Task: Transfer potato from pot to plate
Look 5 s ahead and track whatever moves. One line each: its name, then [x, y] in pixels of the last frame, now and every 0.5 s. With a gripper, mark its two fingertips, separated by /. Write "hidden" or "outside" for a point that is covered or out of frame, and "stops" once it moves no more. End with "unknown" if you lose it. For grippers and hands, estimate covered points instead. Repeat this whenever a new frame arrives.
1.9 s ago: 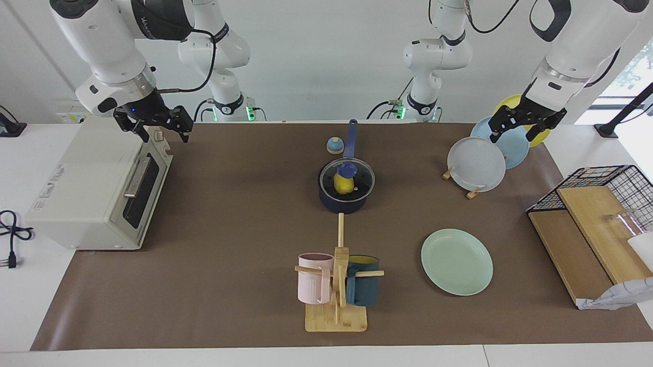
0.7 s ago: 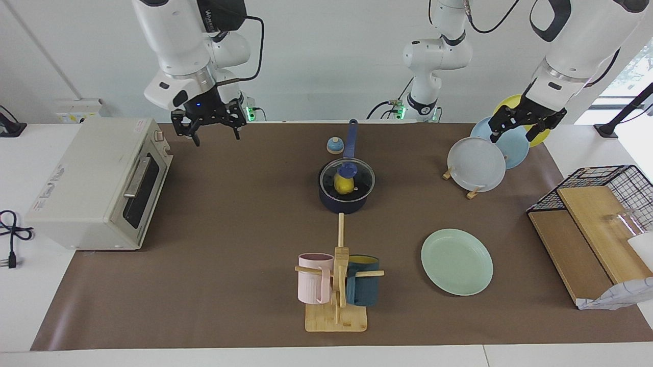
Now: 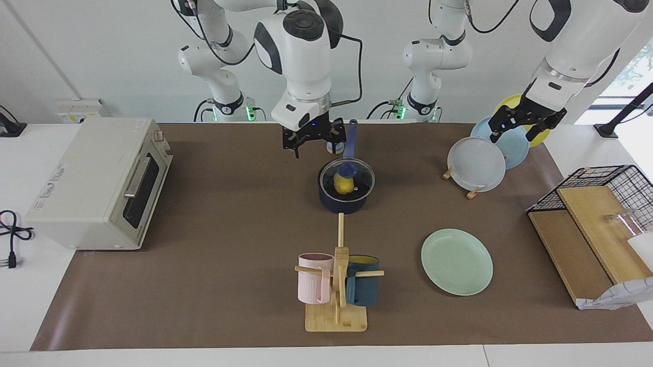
glass lid with blue knob: [347, 179] [347, 179] [347, 179] [347, 179] [347, 179] [347, 179] [347, 179] [350, 178] [347, 173] [289, 197] [235, 215]
robot's left gripper: [496, 140]/[529, 138] [496, 140]/[529, 138] [496, 140]/[529, 138] [496, 140]/[529, 138] [496, 140]/[529, 138] [496, 140]/[529, 138] [493, 140]/[527, 138] [483, 138]/[515, 136] [451, 141]/[481, 141] [426, 147]/[456, 147] [377, 139]/[406, 139]
robot's right gripper: [300, 156]/[333, 152] [346, 153]/[378, 150] [352, 171]/[381, 168] [339, 175]/[367, 173] [333, 174]/[359, 172] [334, 174]/[359, 172] [334, 174]/[358, 172] [337, 175]/[354, 173] [333, 171]/[350, 169] [271, 194]/[290, 189] [204, 219]/[223, 212]

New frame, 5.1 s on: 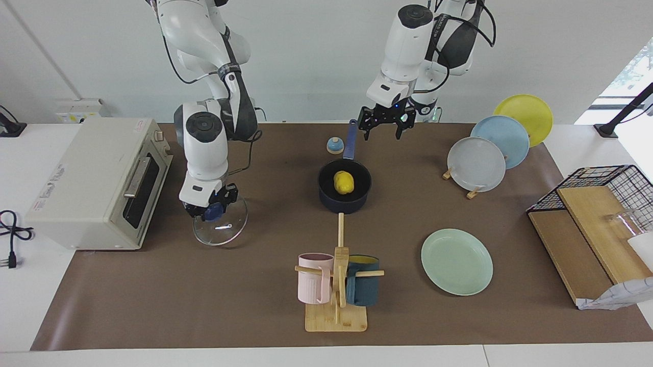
glass lid with blue knob: [220, 220] [213, 223] [206, 230] [202, 234] stops
yellow potato: [344, 182] [344, 182] [344, 182] [344, 182] [343, 183] [340, 184] [344, 188] [352, 181] [379, 172] [436, 192] [452, 247]
robot's left gripper: [367, 139]/[396, 137] [343, 158]/[370, 154] [335, 175]/[361, 169] [332, 182]/[356, 177] [327, 183]/[352, 178] [328, 184]/[348, 181] [334, 187]/[350, 184] [344, 181]/[361, 178] [385, 172]/[405, 169] [448, 213]/[467, 212] [446, 244]/[463, 243]
robot's right gripper: [203, 219]/[222, 212] [193, 223]/[211, 217] [190, 234]/[207, 227] [184, 229]/[213, 218] [176, 183]/[210, 175] [161, 153]/[197, 148] [160, 152]/[196, 150] [159, 153]/[195, 150] [158, 153]/[194, 150] [156, 148]/[193, 146] [157, 143]/[194, 142]

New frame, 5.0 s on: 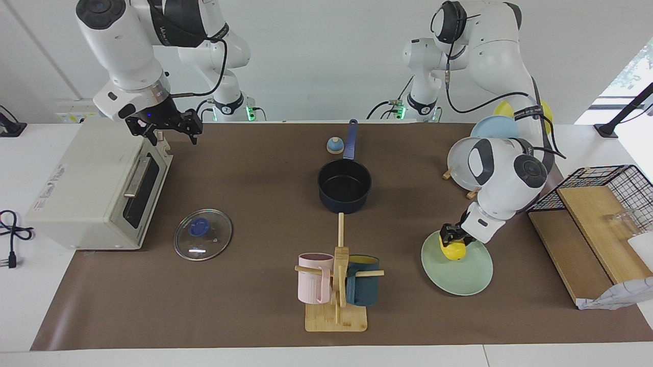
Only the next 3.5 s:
robot's left gripper: [446, 244]/[464, 243] [444, 244]/[462, 243] [458, 228]/[487, 227] [492, 162]/[522, 160] [495, 132]/[527, 129] [496, 129]/[530, 126] [493, 136]/[526, 132] unknown
robot's right gripper: [157, 143]/[194, 142] [158, 136]/[194, 135] [156, 133]/[193, 131] [136, 132]/[172, 133] [140, 132]/[177, 132] stops

